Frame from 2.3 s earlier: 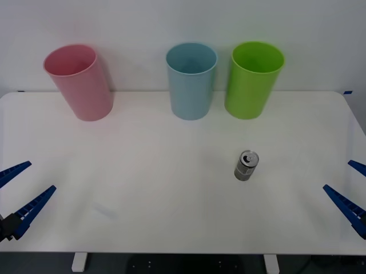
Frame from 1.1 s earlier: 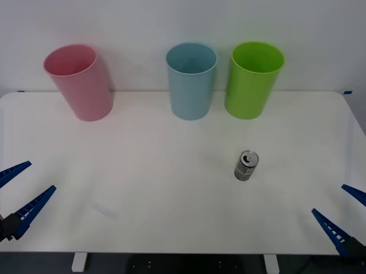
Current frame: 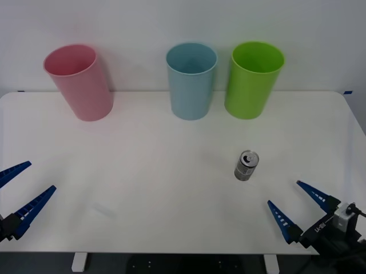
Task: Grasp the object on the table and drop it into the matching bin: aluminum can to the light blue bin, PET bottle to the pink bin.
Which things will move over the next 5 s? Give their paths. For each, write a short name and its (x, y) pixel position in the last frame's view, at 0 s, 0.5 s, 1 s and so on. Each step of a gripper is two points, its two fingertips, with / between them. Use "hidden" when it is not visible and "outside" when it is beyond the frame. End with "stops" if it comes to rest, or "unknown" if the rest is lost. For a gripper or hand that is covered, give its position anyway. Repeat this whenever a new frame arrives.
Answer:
silver and black aluminum can: (246, 166) (246, 166) (246, 166) (246, 166) (246, 166) (246, 166) (246, 165) (246, 162) (248, 155) (250, 131) (251, 106)
robot's right gripper: (272, 202)/(298, 184) (260, 194)/(289, 177) (247, 186)/(275, 170) (238, 177)/(266, 162) (232, 172)/(260, 158) (226, 167)/(253, 153) (229, 165)/(250, 154) (238, 159)/(240, 158) (240, 151)/(241, 150) (241, 132)/(243, 131) (239, 102)/(241, 101)

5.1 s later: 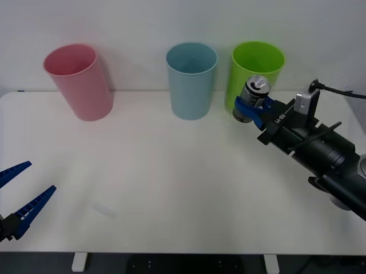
silver and black aluminum can: (252, 99) (241, 74) (224, 46) (207, 33) (196, 27) (192, 26) (192, 35) hidden hidden hidden hidden
robot's right gripper: (239, 94)/(241, 93) (227, 70)/(229, 68) (213, 42)/(215, 42) (198, 27)/(200, 26) (185, 22)/(187, 22) (184, 22)/(186, 22) (176, 24)/(196, 21) (174, 25)/(205, 18) (195, 45)/(224, 34) (225, 80)/(253, 63) (261, 126)/(287, 100)

